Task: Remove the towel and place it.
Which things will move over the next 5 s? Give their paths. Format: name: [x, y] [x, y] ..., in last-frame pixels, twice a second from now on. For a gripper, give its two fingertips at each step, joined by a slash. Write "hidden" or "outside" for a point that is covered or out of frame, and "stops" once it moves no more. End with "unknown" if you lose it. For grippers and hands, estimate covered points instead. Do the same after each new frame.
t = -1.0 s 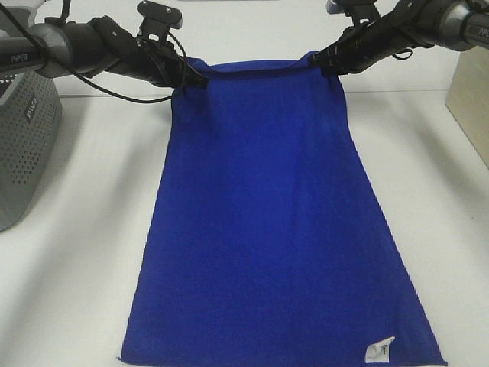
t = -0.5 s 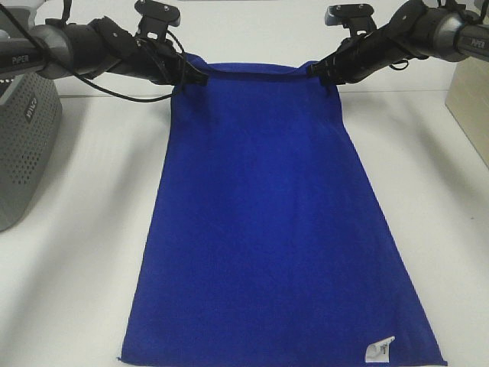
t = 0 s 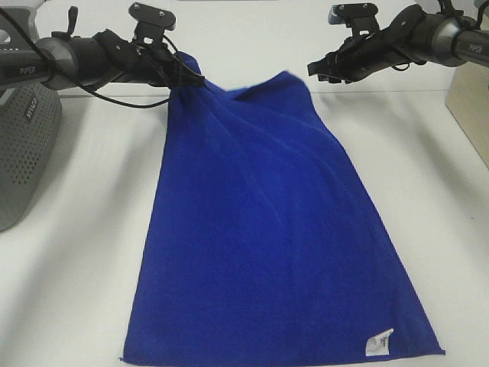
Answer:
left gripper: [204, 82]/[202, 77] [197, 58]/[205, 54] [191, 35]/[207, 31] outside outside outside outside outside outside outside outside
right gripper: [309, 70]/[319, 78] [314, 52]/[328, 54] [320, 34]/[337, 31] outside outside outside outside outside outside outside outside

